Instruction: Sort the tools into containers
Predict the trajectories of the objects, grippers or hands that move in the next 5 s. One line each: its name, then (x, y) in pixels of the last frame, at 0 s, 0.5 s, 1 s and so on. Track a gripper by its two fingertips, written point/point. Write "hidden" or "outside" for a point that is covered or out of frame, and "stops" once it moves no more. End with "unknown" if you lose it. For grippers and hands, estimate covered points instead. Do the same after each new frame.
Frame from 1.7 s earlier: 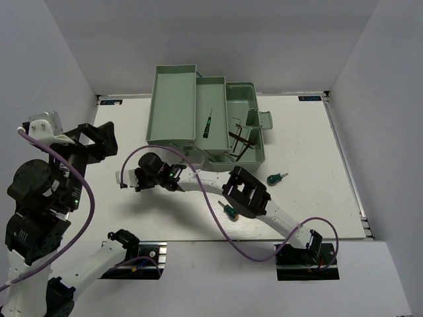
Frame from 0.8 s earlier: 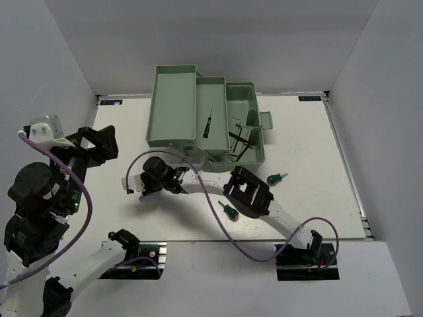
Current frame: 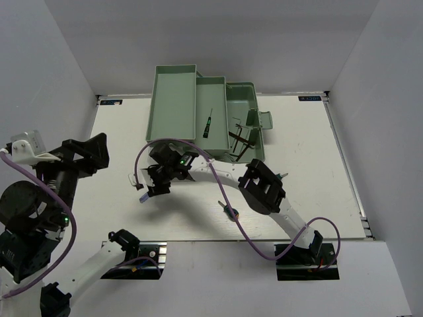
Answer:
blue-handled screwdriver: (157, 191) (157, 191) (157, 191) (164, 193) (176, 198) (194, 205) (205, 185) (217, 129) (217, 121) (221, 125) (224, 124)
robot's left gripper: (76, 139)/(103, 131) (78, 141)/(104, 134) (80, 139)/(107, 131) (81, 139)/(108, 131) (85, 137)/(112, 130) (101, 137)/(127, 132) (122, 132)/(147, 130) (158, 127)/(176, 129) (187, 153)/(201, 159) (220, 174)/(227, 183) (238, 194)/(241, 212)
robot's right gripper: (152, 195)/(148, 183) (152, 201)/(146, 190) (150, 204)/(144, 193) (157, 208)/(152, 202) (169, 208)/(165, 204) (185, 212)/(185, 212) (191, 194)/(191, 191) (218, 113)/(219, 111) (211, 107)/(212, 108) (233, 95)/(237, 96) (277, 147)/(282, 144)

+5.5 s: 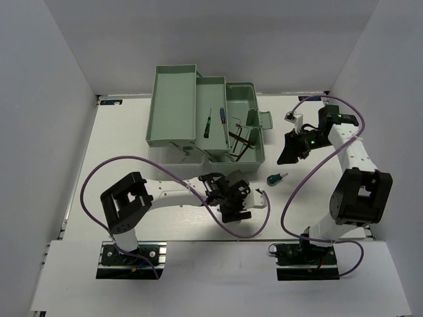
stubby green screwdriver with orange cap: (231, 214) hidden hidden (174, 107) (186, 113) (189, 113) (190, 113) hidden hidden (189, 112) (189, 112)
stubby green screwdriver: (276, 178) (276, 178) (276, 178) (276, 178) (276, 178) (284, 157) (258, 123) (189, 118) (182, 126) stops
robot's left gripper: (234, 202)/(236, 220) (238, 202)/(239, 212) (211, 87)/(221, 92) (171, 99)/(180, 99) (165, 98)/(183, 97) (123, 122)/(138, 117) (120, 152)/(132, 142) (131, 164)/(141, 154) (133, 162)/(143, 151) (133, 164)/(143, 154) (132, 173)/(143, 163)
robot's right gripper: (277, 162)/(283, 158) (283, 172)/(285, 168) (285, 185)/(284, 168) (282, 184)/(279, 167) (278, 187)/(273, 170) (280, 186)/(278, 179) (252, 127)/(253, 118) (178, 122)/(181, 115) (176, 132)/(182, 116) (187, 153)/(185, 143) (174, 179)/(170, 166)

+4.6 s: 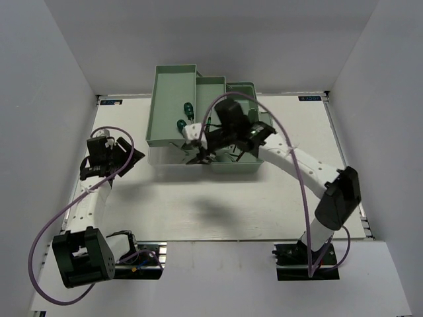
blue-handled screwdriver: hidden (224, 124) (224, 124) (224, 124) (224, 123) (229, 120) (232, 121) (234, 126) hidden hidden hidden
stubby green screwdriver with orange cap: (189, 112) (189, 112) (189, 112) (189, 112) (189, 111) (195, 108) (201, 106) (211, 111) (218, 113) (232, 118) (246, 125)
stubby green screwdriver: (183, 128) (183, 128) (183, 128) (183, 128) (183, 127) (191, 123) (199, 121) hidden hidden hidden (243, 143)
green toolbox with clear lid: (206, 120) (206, 120) (206, 120) (206, 120) (206, 119) (209, 117) (209, 120) (206, 122) (206, 123) (217, 121) (227, 120)
robot's left gripper: (133, 165)/(143, 155) (131, 174)/(142, 164) (124, 176)/(136, 165) (124, 176)/(136, 165) (126, 180)/(138, 166) (137, 179)/(144, 164) (148, 167)/(153, 154) (152, 154)/(157, 140) (156, 147)/(162, 134) (167, 111)/(174, 100) (189, 99)/(199, 90)
robot's right gripper: (185, 163)/(182, 149) (172, 179)/(168, 166) (168, 177)/(165, 165) (168, 170)/(165, 158) (167, 164)/(167, 164) (174, 164)/(174, 164) (168, 161)/(168, 161) (167, 168)/(167, 161) (168, 152)/(168, 149) (260, 90)/(260, 90) (286, 125)/(300, 121)

